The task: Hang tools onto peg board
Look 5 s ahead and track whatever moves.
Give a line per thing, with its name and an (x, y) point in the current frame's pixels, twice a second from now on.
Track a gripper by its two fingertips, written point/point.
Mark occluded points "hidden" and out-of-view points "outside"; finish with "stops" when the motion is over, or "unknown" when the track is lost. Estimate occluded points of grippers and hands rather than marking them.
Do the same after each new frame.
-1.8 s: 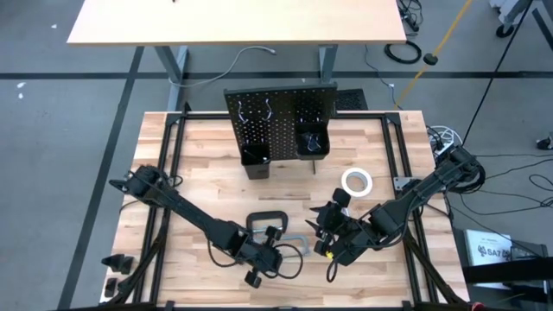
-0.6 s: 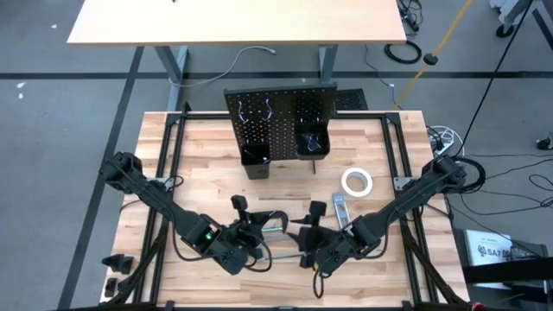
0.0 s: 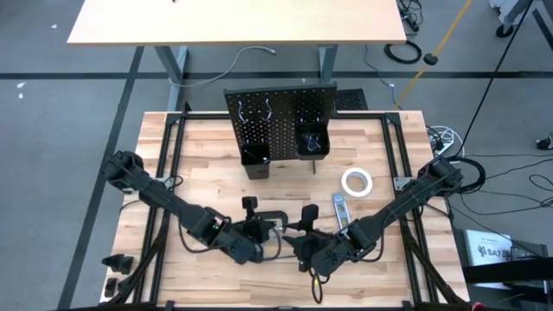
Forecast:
small metal wire hook: (279, 225) (279, 224) (279, 223) (288, 222) (299, 182) (310, 140) (311, 136) (311, 136) (307, 144) stops
robot's left gripper: (276, 222)/(276, 222) (279, 226)/(279, 226) (280, 224)/(280, 227) (268, 222)/(268, 231) (242, 200)/(243, 210) (238, 197)/(240, 207) (238, 197)/(240, 207) (238, 197)/(240, 207) (238, 198)/(240, 208) (241, 212)/(241, 222) (247, 226)/(245, 235)
robot's right gripper: (283, 236)/(284, 225) (282, 232)/(283, 225) (282, 231)/(282, 231) (288, 225)/(288, 225) (301, 192)/(301, 192) (311, 148)/(311, 148) (311, 143)/(311, 143) (310, 142)/(311, 142) (309, 143)/(313, 137) (306, 170)/(309, 162) (299, 218)/(300, 209)

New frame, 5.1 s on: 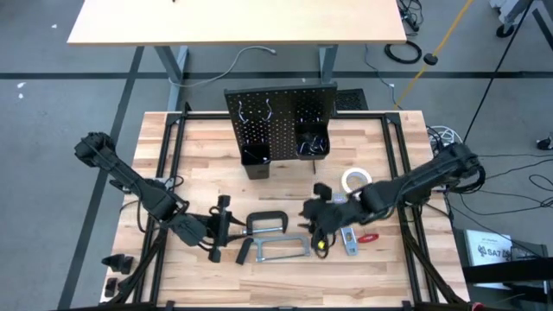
red-handled screwdriver: (359, 239) (359, 239) (359, 239) (359, 239) (359, 239) (363, 241) hidden hidden (333, 218) (311, 231) (307, 247)
robot's left gripper: (249, 226)/(247, 235) (256, 224)/(255, 233) (257, 225)/(255, 234) (257, 225)/(255, 234) (257, 225)/(255, 234) (257, 225)/(255, 234) (258, 221)/(257, 230) (264, 219)/(263, 229) (270, 219)/(268, 229) (276, 236)/(273, 246) (288, 241)/(285, 252)
robot's right gripper: (298, 225)/(299, 215) (310, 225)/(313, 217) (349, 213)/(354, 207) (364, 224)/(370, 219) (361, 225)/(366, 222) (364, 224)/(364, 224) (368, 216)/(368, 216) (348, 208)/(348, 208) (330, 210)/(330, 210) (306, 231)/(306, 231) (315, 258)/(315, 258)

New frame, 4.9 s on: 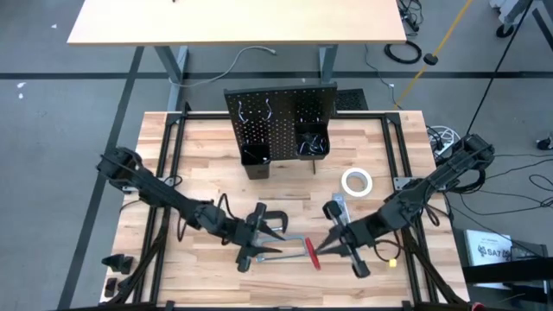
red-handled screwdriver: (309, 247) (299, 249) (292, 247) (286, 243) (282, 239) (280, 240) (280, 239) (267, 222) (255, 205) hidden hidden
robot's left gripper: (286, 241)/(283, 252) (290, 242)/(284, 251) (289, 249)/(281, 257) (291, 246)/(283, 254) (291, 244)/(284, 253) (288, 248)/(286, 251) (288, 247)/(286, 250) (288, 242)/(287, 245) (259, 197)/(259, 200) (231, 161)/(232, 164) (221, 152)/(222, 155)
robot's right gripper: (313, 254)/(313, 254) (306, 258)/(306, 258) (298, 257)/(298, 257) (295, 250)/(295, 250) (290, 243)/(290, 243) (290, 244)/(290, 244) (289, 242)/(287, 237) (307, 234)/(303, 224) (313, 223)/(313, 213) stops

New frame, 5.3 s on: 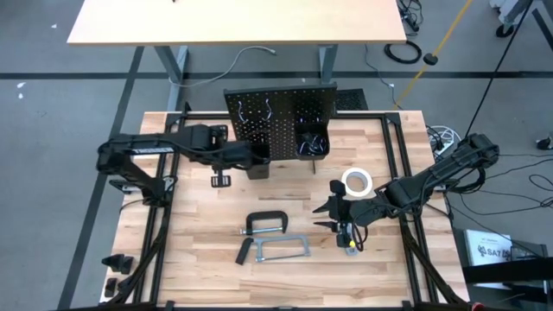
robot's left gripper: (226, 155)/(226, 158) (230, 149)/(229, 152) (239, 154)/(237, 156) (242, 150)/(240, 152) (246, 150)/(241, 154) (246, 151)/(242, 156) (239, 176)/(238, 183) (237, 215)/(237, 223) (238, 224)/(239, 232) (225, 205)/(226, 213) (231, 202)/(232, 210)
robot's right gripper: (314, 223)/(313, 213) (314, 223)/(313, 213) (314, 223)/(313, 213) (314, 223)/(313, 213) (314, 223)/(313, 213) (314, 223)/(313, 213) (314, 223)/(313, 214) (309, 228)/(309, 219) (308, 229)/(309, 220) (309, 220)/(311, 213) (331, 211)/(336, 205)

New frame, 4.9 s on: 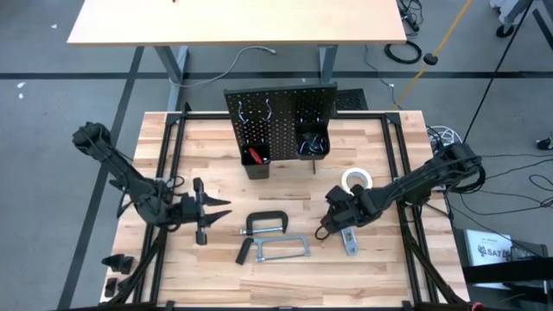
silver spirit level: (345, 224) (346, 223) (348, 224) (349, 225) (338, 224) (318, 221) (298, 218) (294, 207) (294, 196) (295, 194) (297, 192)
robot's left gripper: (231, 203)/(232, 211) (233, 203)/(234, 211) (233, 203)/(234, 211) (233, 203)/(234, 211) (233, 203)/(234, 211) (233, 203)/(234, 211) (234, 201)/(235, 208) (250, 189)/(252, 194) (278, 193)/(281, 199) (283, 188)/(286, 193) (287, 176)/(290, 181)
robot's right gripper: (330, 211)/(336, 205) (335, 214)/(343, 207) (334, 219)/(347, 209) (337, 218)/(350, 209) (339, 224)/(351, 214) (338, 224)/(344, 217) (293, 228)/(295, 218) (286, 199)/(292, 190) (287, 198)/(293, 189) (289, 195)/(296, 186) (292, 193)/(298, 185)

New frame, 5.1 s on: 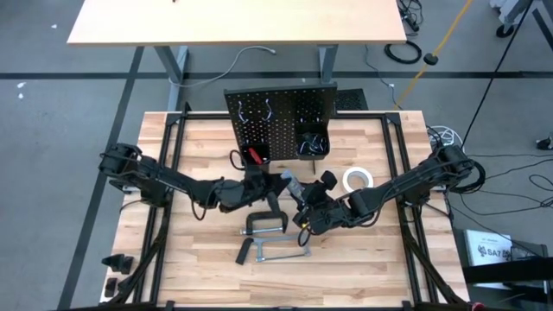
small metal wire hook: (306, 148) (306, 148) (306, 148) (306, 148) (306, 148) (306, 148) (307, 145) (309, 142) (311, 139) stops
silver spirit level: (297, 192) (297, 193) (297, 195) (286, 189) (263, 172) (240, 150) (240, 146) (245, 146) (250, 147) (254, 146) (257, 145)
robot's left gripper: (288, 174)/(291, 178) (294, 178)/(298, 182) (295, 179)/(297, 181) (290, 180)/(291, 182) (259, 158)/(260, 160) (231, 132)/(234, 135) (236, 132)/(238, 134) (248, 131)/(250, 133) (250, 134)/(252, 137) (247, 133)/(249, 136) (260, 131)/(262, 134)
robot's right gripper: (292, 193)/(298, 184) (292, 195)/(298, 186) (292, 192)/(299, 184) (291, 206)/(299, 190) (296, 213)/(304, 196) stops

